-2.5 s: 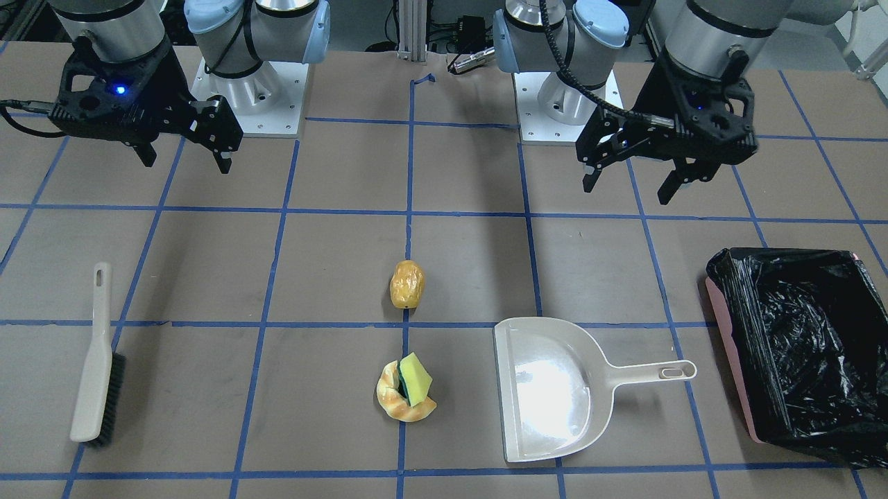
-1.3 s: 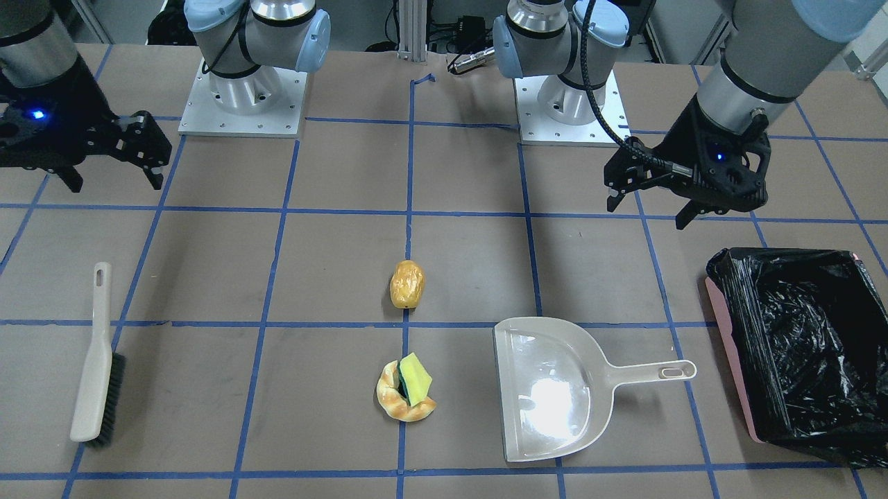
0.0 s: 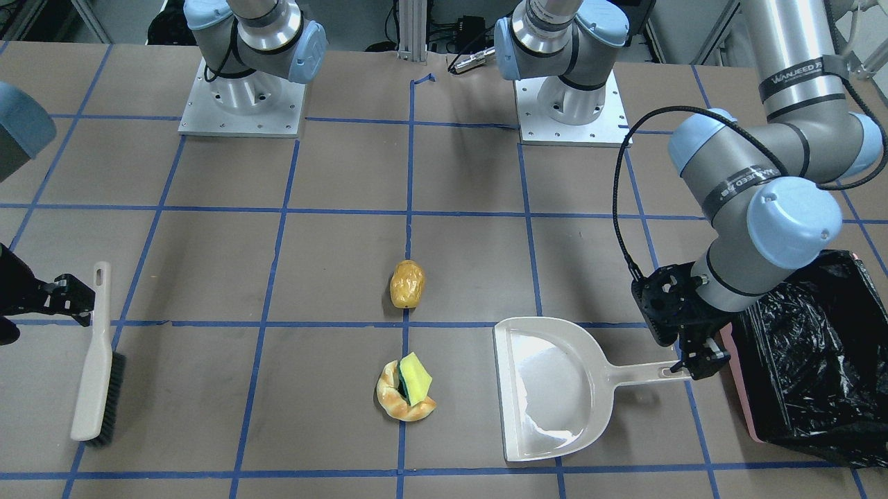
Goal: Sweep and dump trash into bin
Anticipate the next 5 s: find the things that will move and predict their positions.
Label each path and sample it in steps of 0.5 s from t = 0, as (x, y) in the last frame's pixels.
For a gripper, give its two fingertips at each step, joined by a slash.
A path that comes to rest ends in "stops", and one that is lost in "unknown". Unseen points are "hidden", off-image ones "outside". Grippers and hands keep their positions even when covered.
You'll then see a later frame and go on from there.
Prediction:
white hand brush: (97, 366) (97, 366) (97, 366) (97, 366) (97, 366) (99, 366) (119, 367) (161, 373) (212, 376) (276, 377) (329, 376)
robot's left gripper: (672, 369)/(645, 316) (661, 391)/(641, 339) (657, 396)/(639, 349) (650, 386)/(642, 366) (649, 386)/(642, 367) (652, 384)/(645, 365) (647, 381)/(640, 363) stops
robot's right gripper: (87, 322)/(17, 333) (100, 333)/(36, 345) (112, 322)/(52, 333) (119, 314)/(64, 324) (127, 306)/(83, 315) (125, 306)/(94, 312) (116, 309)/(101, 312) (147, 312)/(131, 314) (250, 316)/(234, 317) (320, 319)/(305, 319) (366, 321)/(352, 321)

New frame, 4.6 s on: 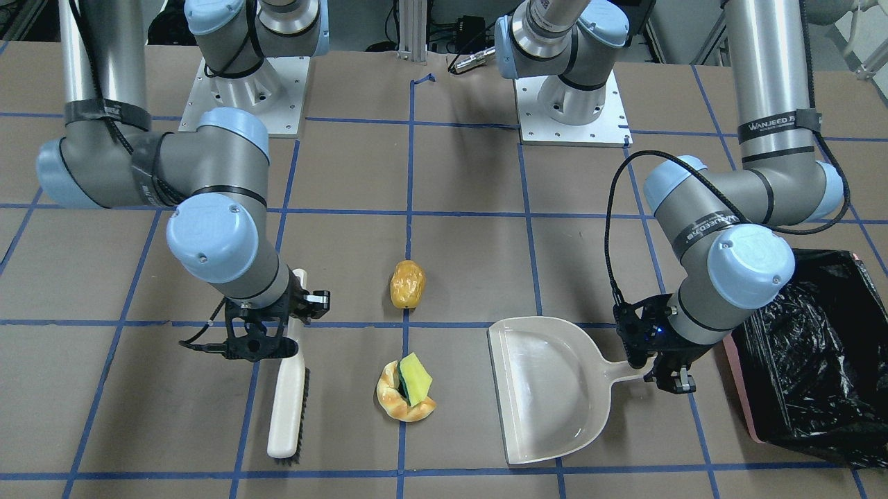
white hand brush: (290, 377) (340, 376) (393, 378) (450, 383) (481, 376) (498, 362) (448, 339) (405, 316) (392, 296) (378, 276) (388, 271)
white dustpan: (561, 387) (560, 385) (559, 384) (559, 384) (559, 381) (559, 377) (557, 349) (554, 327) (551, 316) (547, 306) (547, 301)
yellow-brown potato: (407, 284) (407, 284) (407, 284) (407, 284) (407, 284) (407, 284) (407, 284) (407, 284) (407, 284) (407, 284) (427, 286)
croissant: (401, 396) (405, 397) (424, 402) (475, 415) (506, 417) (528, 413) (531, 385) (527, 362) (525, 351) (523, 340) (523, 334)
yellow-green sponge: (413, 377) (419, 380) (441, 387) (494, 406) (528, 415) (550, 418) (552, 391) (548, 368) (546, 356) (544, 344) (544, 339)
robot's left gripper: (645, 380)/(639, 361) (644, 379)/(638, 360) (643, 379)/(637, 360) (644, 379)/(638, 360) (643, 379)/(637, 360) (643, 377)/(637, 358) (641, 349)/(636, 331) (627, 313)/(623, 296) (622, 294)/(617, 278) stops
robot's right gripper: (333, 320)/(318, 320) (374, 321)/(360, 320) (409, 313)/(395, 311) (470, 320)/(456, 317) (530, 319)/(516, 315) (549, 298)/(534, 295) (485, 276)/(470, 272) (410, 225)/(394, 222) (376, 189)/(361, 187) (377, 202)/(363, 201) (410, 222)/(397, 221)

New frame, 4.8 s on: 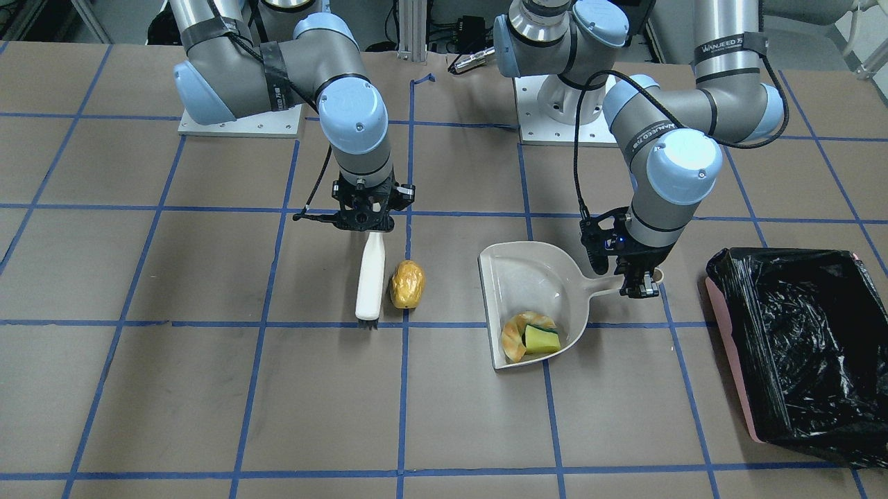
white hand brush: (370, 266) (406, 275) (441, 284) (476, 293) (350, 307) (231, 323) (174, 344) (117, 364) (102, 371) stops
white dustpan: (545, 301) (548, 302) (552, 303) (555, 303) (560, 309) (587, 308) (679, 285) (770, 262) (820, 249) (855, 239) (882, 236)
yellow-brown potato: (407, 284) (447, 287) (488, 290) (528, 294) (540, 298) (570, 295) (663, 272) (756, 249) (792, 252) (807, 265) (813, 282)
croissant: (522, 334) (524, 335) (526, 336) (528, 337) (538, 343) (571, 343) (674, 321) (777, 300) hidden hidden hidden
yellow-green sponge: (542, 338) (545, 340) (547, 341) (549, 342) (559, 348) (594, 346) (700, 322) (806, 298) hidden hidden hidden
robot's left gripper: (622, 294)/(617, 278) (624, 296)/(619, 280) (625, 297)/(620, 281) (629, 297)/(624, 281) (643, 300)/(637, 284) (648, 305)/(641, 289) (712, 296)/(701, 279) (852, 234)/(836, 219) outside outside outside
robot's right gripper: (386, 212)/(373, 211) (441, 231)/(428, 229) (508, 242)/(495, 240) (501, 238)/(488, 236) (403, 231)/(388, 229) (236, 265)/(219, 263) (154, 298)/(138, 297) (132, 309)/(116, 309) (124, 314)/(108, 314) stops

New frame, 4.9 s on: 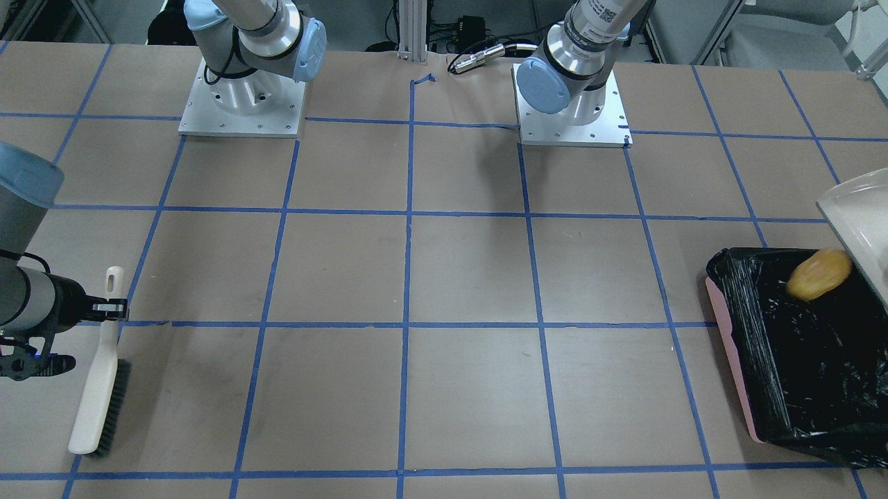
white dustpan: (882, 231) (878, 254) (872, 266) (833, 287) (760, 325) (686, 363) (625, 378) (578, 389) (569, 392) (559, 395) (558, 396)
yellow-brown potato: (819, 274) (794, 307) (782, 317) (780, 315) (780, 315) (780, 315) hidden hidden hidden (780, 315) (780, 315)
croissant: hidden (824, 324) (801, 342) (781, 356) stops
yellow-green sponge: hidden (864, 327) (826, 355) (794, 380) stops
robot's left gripper: outside outside outside outside outside (808, 357)/(792, 337) (708, 382)/(699, 361) (665, 385)/(657, 365) (662, 394)/(655, 374) (646, 396)/(640, 377) (640, 394)/(635, 375)
robot's right gripper: (127, 315)/(111, 315) (138, 314)/(96, 314) (128, 315)/(77, 314) (109, 289)/(41, 281) (190, 255)/(117, 246) (212, 252)/(139, 243) stops

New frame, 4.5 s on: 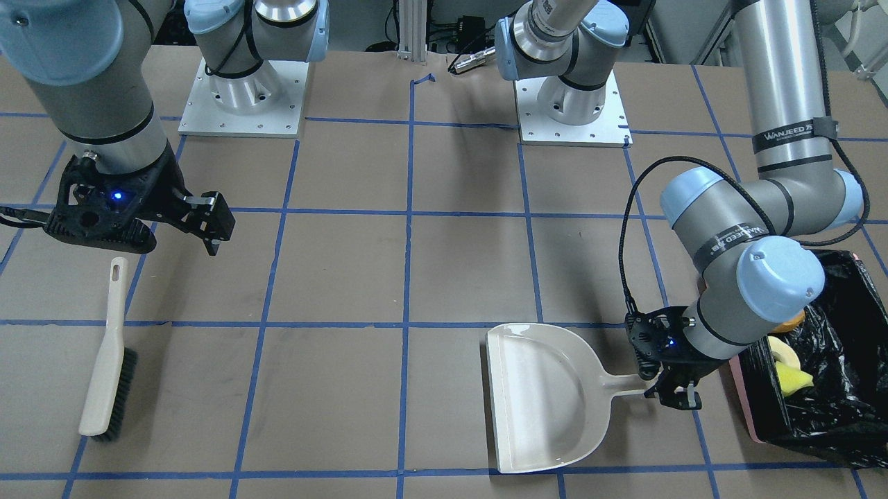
robot's left gripper: (647, 396)/(641, 377) (640, 394)/(635, 375) (654, 400)/(638, 355) (645, 382)/(621, 335) (628, 327)/(577, 288) (629, 233)/(559, 208) (643, 166)/(571, 153) (644, 168)/(572, 158) (654, 181)/(586, 170) (670, 175)/(601, 169) (689, 161)/(617, 159)
robot's right gripper: (214, 250)/(142, 240) (213, 249)/(141, 239) (213, 249)/(141, 239) (213, 249)/(141, 239) (213, 249)/(142, 239) (212, 248)/(140, 237) (212, 246)/(140, 236) (212, 246)/(140, 236) (212, 246)/(140, 236) (229, 236)/(158, 228) (237, 234)/(168, 227)

